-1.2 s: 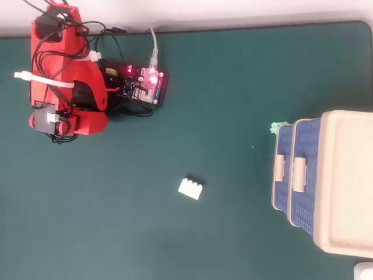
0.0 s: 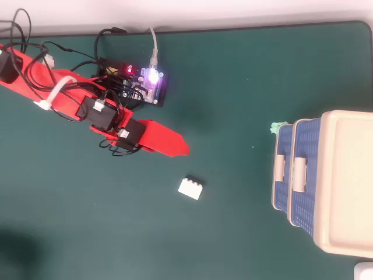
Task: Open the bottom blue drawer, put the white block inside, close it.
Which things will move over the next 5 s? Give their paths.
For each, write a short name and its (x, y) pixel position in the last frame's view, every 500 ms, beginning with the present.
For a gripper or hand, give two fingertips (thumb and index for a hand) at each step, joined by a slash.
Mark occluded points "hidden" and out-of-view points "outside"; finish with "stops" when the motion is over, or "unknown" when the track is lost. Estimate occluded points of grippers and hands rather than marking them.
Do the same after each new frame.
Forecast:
blue bottom drawer: (318, 171) (318, 171) (318, 171) (318, 171) (308, 171) (275, 167) (262, 166) (256, 167) stops
human hand: outside outside outside (48, 278)/(50, 261) (24, 279)/(30, 271) (4, 279)/(6, 273) outside outside outside outside outside
gripper: (169, 146)/(182, 150) (227, 163)/(231, 163) (274, 172)/(278, 170) (281, 164)/(282, 164) (279, 170)/(281, 169) (230, 158)/(231, 158) (213, 160)/(217, 161) (156, 177)/(173, 172) (171, 198)/(182, 184) (186, 195)/(196, 181) (191, 198)/(197, 190)

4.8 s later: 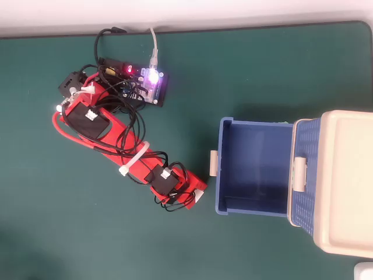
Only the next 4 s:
blue bottom drawer: (256, 167) (256, 167) (256, 167) (256, 167) (256, 167) (275, 168) (310, 171) (318, 171) (318, 171)
white block: (192, 190) (185, 192) (205, 184) (246, 167) (258, 161) (276, 160) hidden hidden hidden
gripper: (192, 197)/(198, 189) (158, 214)/(167, 207) (226, 194)/(237, 192) (232, 183)/(250, 182) (169, 175)/(190, 173) (201, 172)/(220, 168) (263, 181)/(281, 175) (154, 186)/(175, 190) (78, 131)/(97, 131)

